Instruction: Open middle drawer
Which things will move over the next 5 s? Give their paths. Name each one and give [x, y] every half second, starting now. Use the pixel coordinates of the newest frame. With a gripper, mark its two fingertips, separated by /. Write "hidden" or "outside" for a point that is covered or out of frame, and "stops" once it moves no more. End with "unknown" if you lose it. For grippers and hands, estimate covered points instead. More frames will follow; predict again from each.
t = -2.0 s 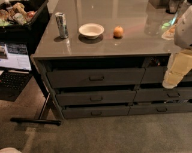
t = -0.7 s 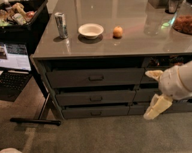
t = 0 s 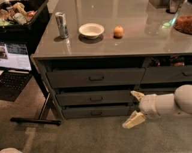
robot gripper: [131, 92]/[124, 126] [122, 94]/[113, 123] [121, 94]/[113, 123] [119, 93]/[112, 121] [118, 90]/[111, 116] [118, 88]/[111, 112] [119, 87]/[112, 109] [117, 88]/[112, 105] [117, 89]/[114, 98] [116, 91]/[115, 96] [116, 92]/[115, 98]

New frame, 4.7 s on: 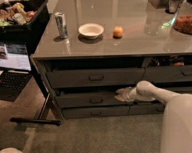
dark gray drawer with metal handle: [95, 86] [96, 87] [96, 88] [96, 89] [95, 90] [96, 90] [96, 90] [96, 90] [96, 90] [96, 91] [96, 94]
robot gripper: [116, 91]/[115, 97] [116, 93]/[115, 98] [116, 94]/[115, 99] [116, 95]/[115, 100] [116, 96]/[115, 101] [116, 97]/[114, 104] [118, 93]/[114, 109] [121, 89]/[115, 113] [121, 90]/[116, 113] [123, 94]/[120, 114] [123, 98]/[121, 117]

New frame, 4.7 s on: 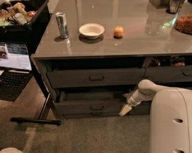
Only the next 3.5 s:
dark gray drawer with metal handle: [96, 91] [96, 95] [97, 98] [97, 101] [97, 101] [97, 104] [97, 112] [98, 117]
robot gripper: [123, 95]/[121, 115] [124, 100]/[122, 118] [124, 104]/[123, 121] [124, 108]/[124, 125] [124, 111]/[124, 123] [124, 115]/[125, 121] [126, 121]/[127, 123] [126, 121]/[128, 123]

